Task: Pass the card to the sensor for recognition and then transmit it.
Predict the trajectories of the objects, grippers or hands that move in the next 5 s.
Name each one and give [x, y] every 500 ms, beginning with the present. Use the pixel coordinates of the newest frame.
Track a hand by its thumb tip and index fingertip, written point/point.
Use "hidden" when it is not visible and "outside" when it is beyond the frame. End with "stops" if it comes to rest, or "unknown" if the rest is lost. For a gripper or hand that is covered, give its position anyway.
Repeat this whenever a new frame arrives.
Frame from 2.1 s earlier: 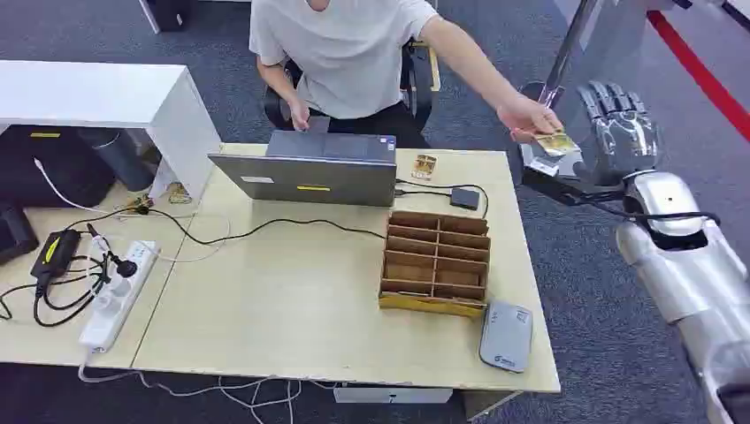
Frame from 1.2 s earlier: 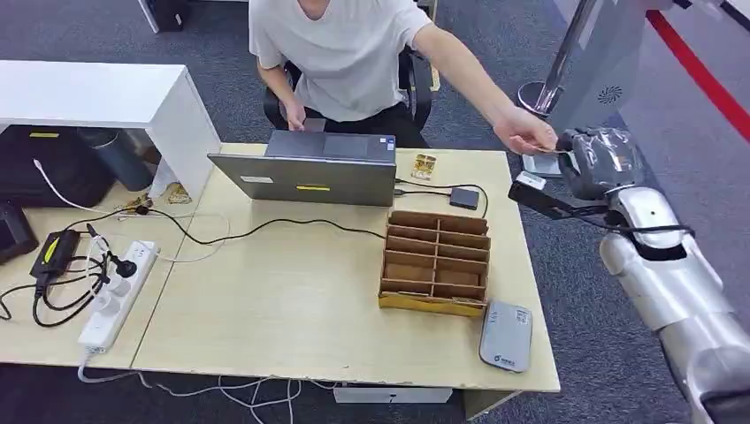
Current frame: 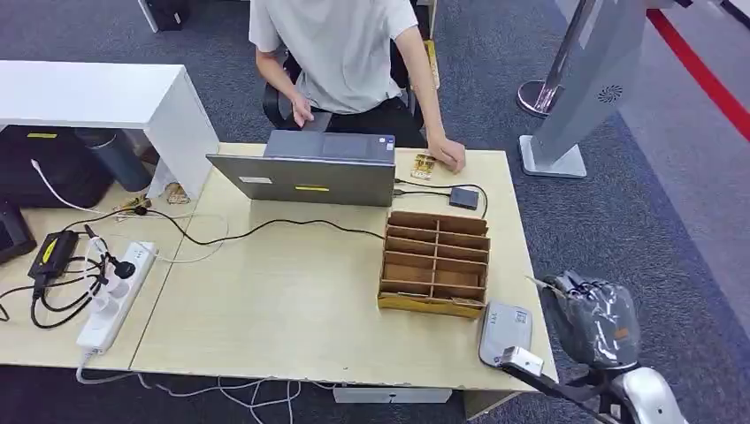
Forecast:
yellow printed card: [547, 287] [518, 314] [505, 261] [495, 192] [485, 124] [454, 125] hidden [427, 163] [421, 167] stops
robot hand: [551, 294]/[553, 280] [518, 321]/[519, 307] [506, 268]/[508, 254] [495, 201]/[497, 185] [484, 134]/[486, 116] [458, 131]/[455, 111] [455, 159]/[446, 123] [454, 216]/[438, 160] [458, 301]/[444, 247] [418, 317]/[389, 257] [397, 313]/[366, 255]
human hand on the right: [441, 160]/[452, 166] [441, 160]/[452, 166] [452, 153]/[460, 164] [466, 145]/[470, 160] [480, 136]/[479, 157] [450, 130]/[455, 144] [439, 139]/[447, 152] [423, 154]/[432, 168] [412, 157]/[429, 174] [407, 160]/[424, 175] [408, 164]/[429, 179]

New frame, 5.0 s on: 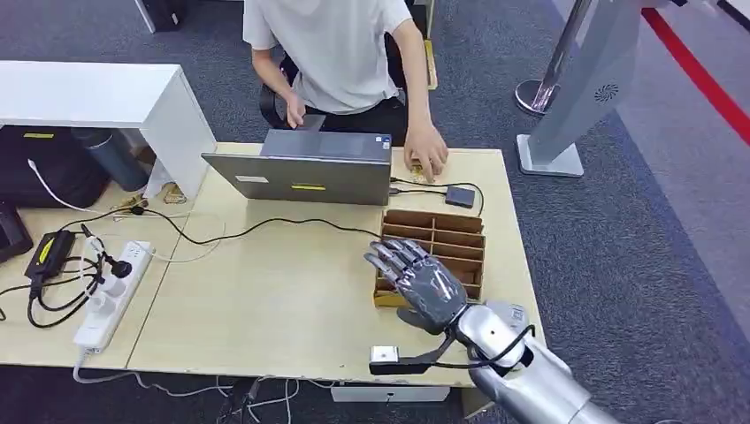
robot hand: [397, 313]/[366, 255] [398, 308]/[369, 251] [409, 307]/[384, 250] [416, 309]/[390, 251] [425, 330]/[401, 273] [429, 380]/[405, 321] [412, 375]/[390, 316] [405, 349]/[387, 294] [426, 327]/[411, 271] [438, 321]/[427, 263] [447, 320]/[438, 262]
human hand on the right: [408, 164]/[429, 179] [441, 160]/[452, 165] stops

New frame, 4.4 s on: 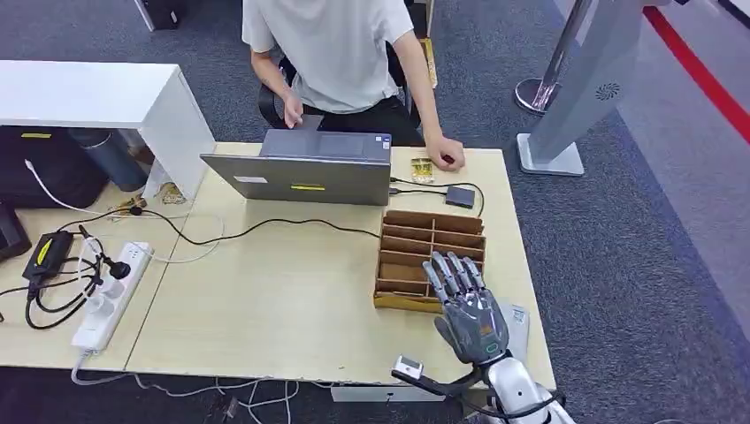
yellow printed card: hidden hidden [465, 303] [465, 303] [465, 303] [465, 303] [468, 299] [470, 296] [468, 280] [462, 227] [445, 152]
robot hand: [436, 321]/[424, 264] [446, 320]/[436, 262] [455, 320]/[448, 260] [464, 316]/[458, 255] [467, 312]/[465, 250] [467, 311]/[466, 265] [471, 304]/[473, 280] [474, 301]/[476, 286] [474, 277]/[476, 262] [468, 218]/[468, 202] [452, 141]/[450, 123]
human hand on the right: [443, 163]/[455, 165] [443, 163]/[454, 166] [443, 163]/[454, 166] [443, 163]/[454, 166] [443, 163]/[454, 166] [443, 163]/[454, 166] [443, 163]/[454, 166] [442, 163]/[453, 167] [442, 163]/[452, 167] [442, 161]/[453, 165] [442, 144]/[449, 156]

